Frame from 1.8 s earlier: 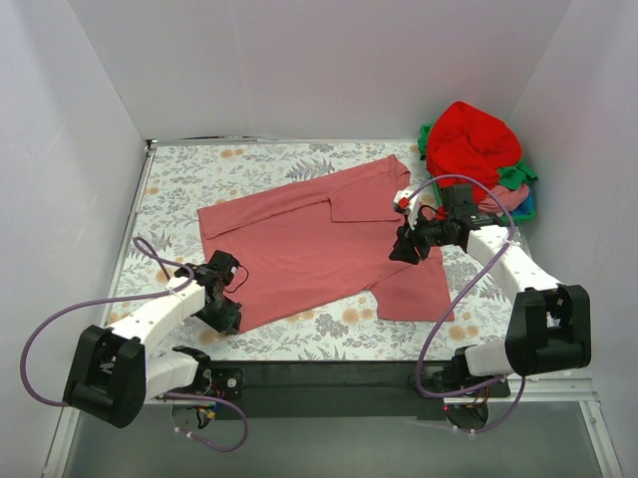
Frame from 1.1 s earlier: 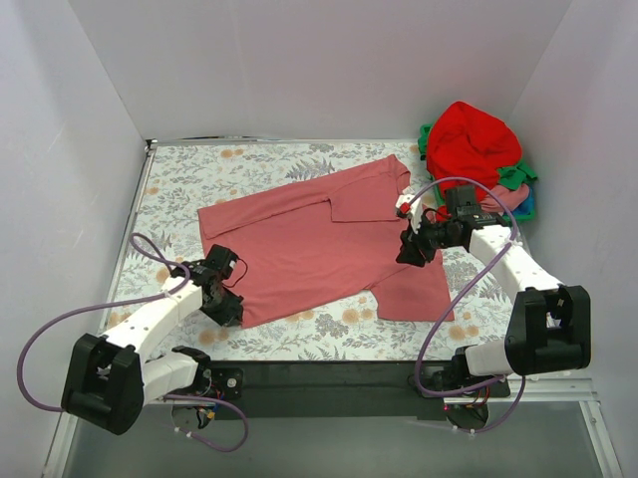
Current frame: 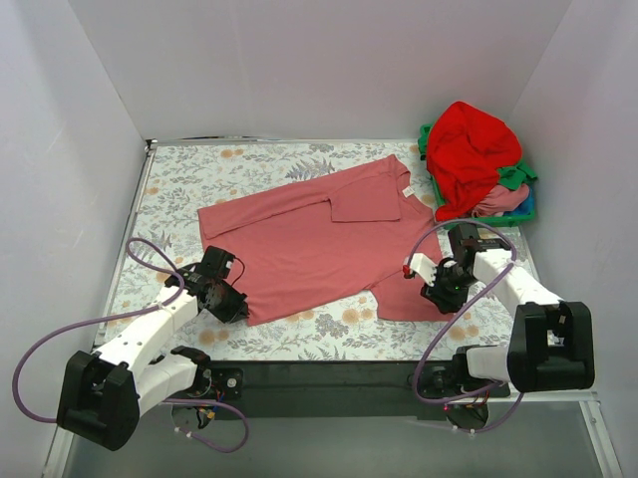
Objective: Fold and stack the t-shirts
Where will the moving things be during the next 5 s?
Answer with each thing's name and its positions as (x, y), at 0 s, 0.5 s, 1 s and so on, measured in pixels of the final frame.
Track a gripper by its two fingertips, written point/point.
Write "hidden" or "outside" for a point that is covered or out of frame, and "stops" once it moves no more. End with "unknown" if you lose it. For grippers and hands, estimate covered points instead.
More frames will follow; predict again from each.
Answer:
robot's left gripper: (245, 315)/(247, 312) (247, 315)/(249, 312) (248, 315)/(250, 313) (248, 315)/(250, 313) (248, 315)/(250, 312) (248, 315)/(250, 313) (248, 315)/(250, 312) (248, 313)/(251, 310) (249, 311)/(251, 308) (250, 302)/(252, 300) (241, 305)/(243, 302)
robot's right gripper: (442, 312)/(445, 301) (448, 322)/(450, 309) (448, 322)/(450, 311) (450, 311)/(450, 311) (444, 311)/(444, 311) (437, 298)/(437, 298) (432, 284)/(432, 284) (428, 275)/(428, 275) (423, 266)/(423, 266) (419, 253)/(419, 253) (415, 229)/(415, 229)

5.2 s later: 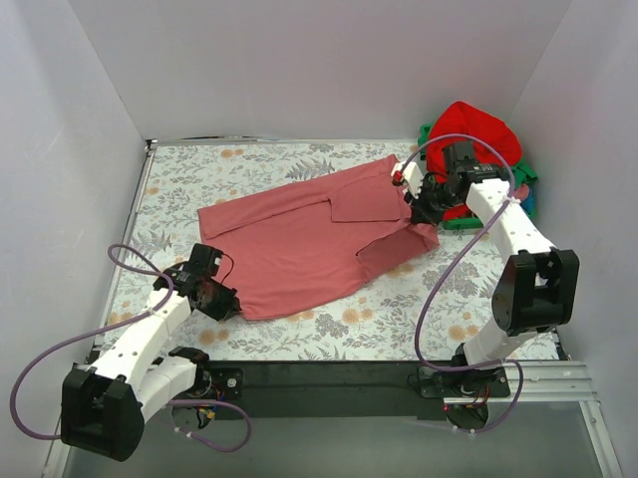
salmon pink t-shirt: (317, 236) (315, 234) (315, 229) (315, 226) stops
robot's left gripper: (237, 312)/(238, 309) (233, 311)/(234, 308) (231, 301)/(232, 298) (229, 290)/(230, 287) (226, 284)/(227, 281) (220, 283)/(221, 279) (219, 274)/(220, 271) (218, 270)/(219, 267) (219, 268)/(220, 265) (219, 264)/(220, 261) (219, 261)/(221, 258)
robot's right gripper: (412, 221)/(412, 221) (410, 204)/(410, 204) (407, 190)/(407, 190) (405, 182)/(405, 182) (403, 172)/(403, 172) (404, 170)/(404, 170) stops

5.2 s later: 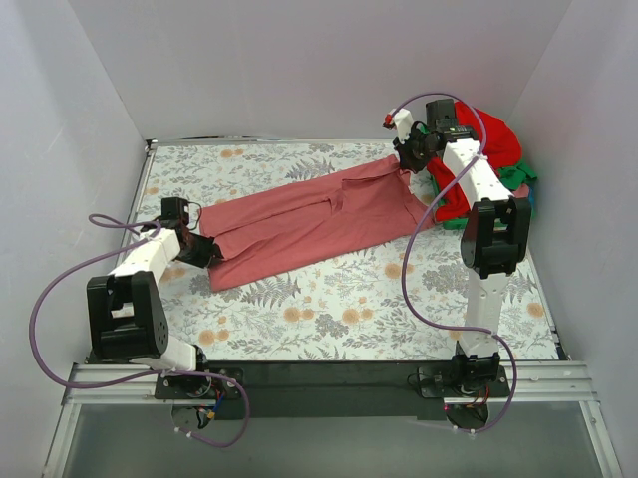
robot's left gripper: (219, 262)/(221, 257) (207, 261)/(217, 236) (202, 237)/(219, 216) (205, 242)/(223, 222) (207, 239)/(225, 221) (214, 245)/(233, 230) (221, 241)/(240, 227) (220, 210)/(242, 201) (217, 205)/(242, 205) (220, 203)/(241, 208) (226, 201)/(243, 205)
robot's right gripper: (402, 166)/(402, 166) (402, 168)/(402, 168) (399, 173)/(399, 173) (392, 172)/(398, 166) (387, 174)/(399, 164) (381, 224)/(388, 212) (381, 254)/(385, 241) stops

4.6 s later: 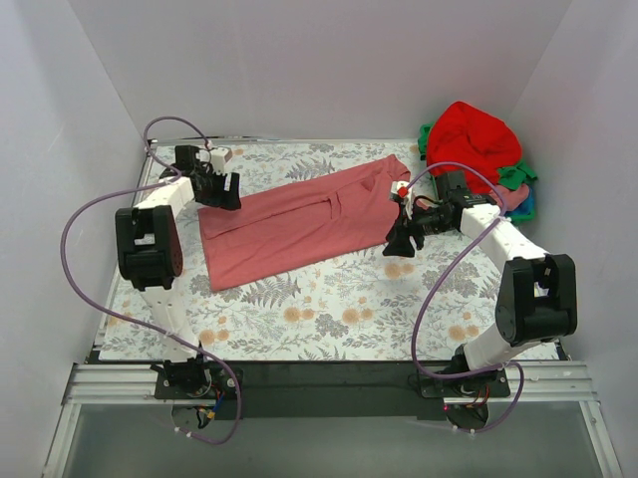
salmon pink t-shirt: (315, 221) (315, 221) (313, 223) (285, 238) (281, 242) (279, 243) (279, 243) (270, 245) (256, 249) (243, 252) (243, 252)
robot's left gripper: (220, 201)/(241, 206) (227, 201)/(242, 205) (228, 208)/(230, 208) (196, 243)/(200, 243) (198, 207)/(224, 198) (280, 197)/(299, 195) (279, 186)/(297, 185) (284, 187)/(294, 187) (278, 195)/(279, 194) (217, 202)/(230, 192) (189, 178)/(215, 164)
robot's right gripper: (383, 253)/(386, 239) (382, 255)/(386, 242) (382, 255)/(386, 243) (383, 255)/(386, 243) (386, 254)/(390, 242) (392, 251)/(397, 239) (392, 251)/(397, 240) (392, 252)/(397, 241) (392, 251)/(397, 240) (392, 251)/(397, 240) (339, 293)/(329, 272)

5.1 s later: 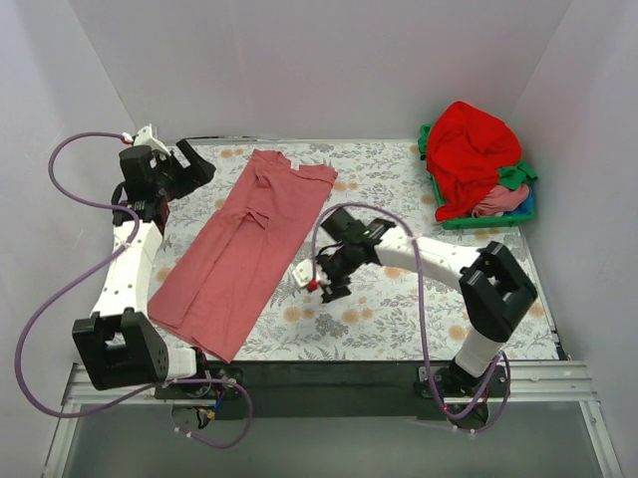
salmon pink t-shirt: (243, 252) (243, 252) (243, 252) (250, 255) (303, 265) (320, 271) (320, 271) (319, 269) (314, 263) (309, 257) (309, 257)
robot's left gripper: (187, 180)/(213, 166) (177, 190)/(205, 176) (174, 194)/(203, 179) (174, 194)/(203, 180) (203, 198)/(227, 185) (239, 214)/(257, 200) (243, 201)/(259, 190) (251, 190)/(253, 188) (245, 180)/(247, 179) (218, 179)/(231, 167) (204, 172)/(229, 159)
robot's right gripper: (322, 302)/(310, 282) (275, 310)/(262, 294) (261, 311)/(257, 305) (277, 306)/(277, 306) (360, 297)/(360, 297) (394, 291)/(385, 274) (374, 259)/(375, 241) (379, 258)/(381, 241) (382, 255)/(385, 238) (382, 256)/(386, 239) (386, 254)/(390, 234)

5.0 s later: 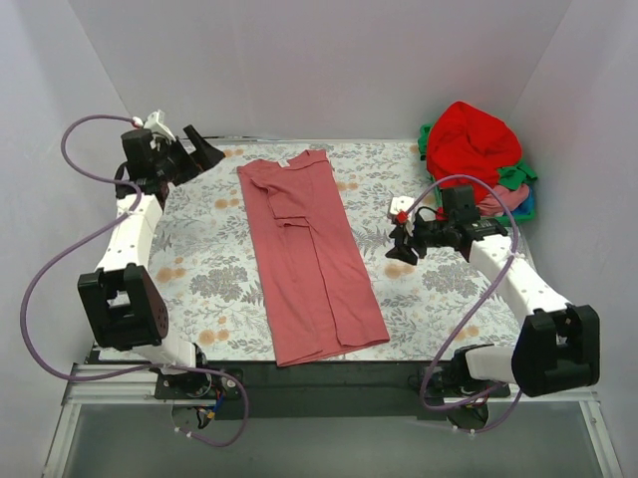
robot's left gripper: (200, 168)/(225, 154) (307, 255)/(328, 273) (305, 322)/(314, 341) (298, 336)/(311, 351) (285, 351)/(299, 364) (286, 352)/(300, 365) (288, 355)/(301, 368) (288, 355)/(298, 365) (289, 356)/(291, 359) (292, 357)/(300, 366) (292, 358)/(296, 362)
robot's right gripper: (385, 254)/(389, 236) (387, 292)/(387, 259) (389, 296)/(388, 263) (389, 298)/(388, 265) (386, 302)/(383, 269) (390, 312)/(385, 279) (392, 312)/(388, 279) (393, 315)/(388, 281) (392, 315)/(388, 282) (393, 321)/(386, 288) (394, 324)/(387, 291)

